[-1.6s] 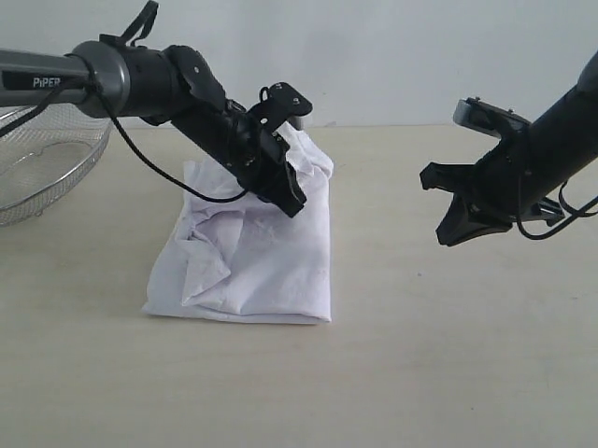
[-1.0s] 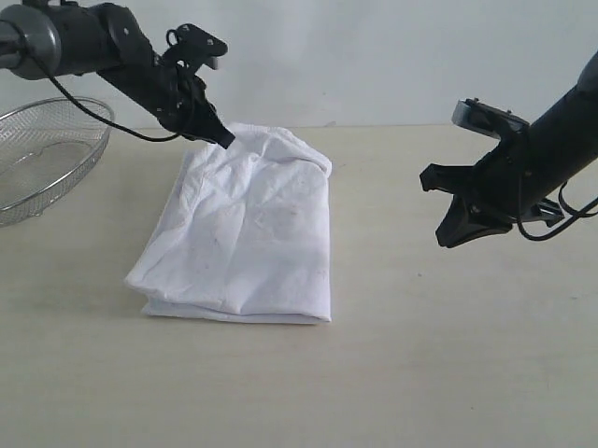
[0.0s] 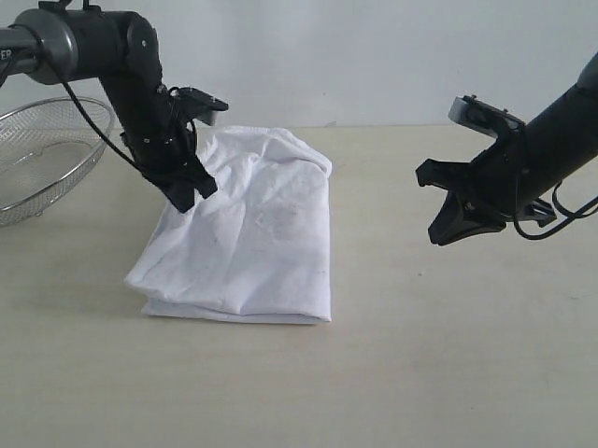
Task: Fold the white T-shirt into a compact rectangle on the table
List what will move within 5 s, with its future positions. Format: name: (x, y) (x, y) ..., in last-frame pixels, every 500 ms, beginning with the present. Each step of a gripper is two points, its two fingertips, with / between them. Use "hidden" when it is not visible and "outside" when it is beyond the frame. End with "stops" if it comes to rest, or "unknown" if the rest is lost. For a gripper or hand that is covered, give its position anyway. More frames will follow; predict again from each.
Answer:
white T-shirt: (249, 231) (249, 231) (247, 231) (241, 232) (237, 232) (237, 232) (236, 233) (229, 234) (236, 232) (323, 217) (406, 198)
robot's left gripper: (186, 206)/(188, 207) (183, 196)/(185, 197) (222, 235)/(225, 236) (193, 233)/(196, 233) (148, 211)/(151, 212) (184, 188)/(187, 188) (182, 212)/(184, 212) (179, 213)/(181, 213) (178, 217)/(181, 217) (200, 130)/(203, 130) (208, 86)/(211, 86)
robot's right gripper: (431, 239)/(432, 239) (430, 240)/(431, 240) (426, 241)/(427, 241) (426, 241)/(427, 242) (412, 235)/(414, 235) (311, 197)/(335, 220) (302, 212)/(327, 234) (264, 223)/(291, 244) (269, 234)/(273, 237) (370, 196)/(373, 199) (490, 175)/(493, 177)

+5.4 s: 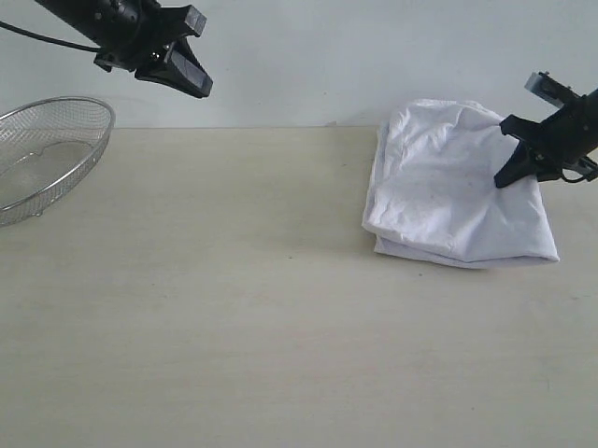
robot's left gripper: (208, 90)/(211, 90) (207, 96)/(209, 96) (184, 107)/(187, 107) (136, 61)/(138, 60) (129, 18)/(131, 16) (57, 122)/(59, 120) (85, 269)/(87, 270) (94, 320)/(96, 321) (77, 291)/(80, 292) outside outside
robot's right gripper: (500, 185)/(503, 186) (484, 177)/(527, 201) (514, 140)/(535, 150) (523, 157)/(524, 157) (493, 167)/(494, 168) (399, 225)/(400, 225) (385, 304)/(387, 304) (400, 341)/(402, 341) stops

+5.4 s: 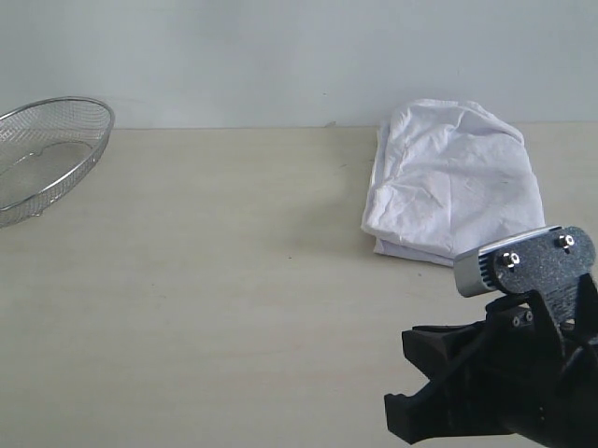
robot's right gripper: (400, 341)/(402, 341) (400, 341)/(402, 341) (400, 341)/(402, 341) (400, 341)/(402, 341) (470, 262)/(472, 262) outside outside outside outside stops

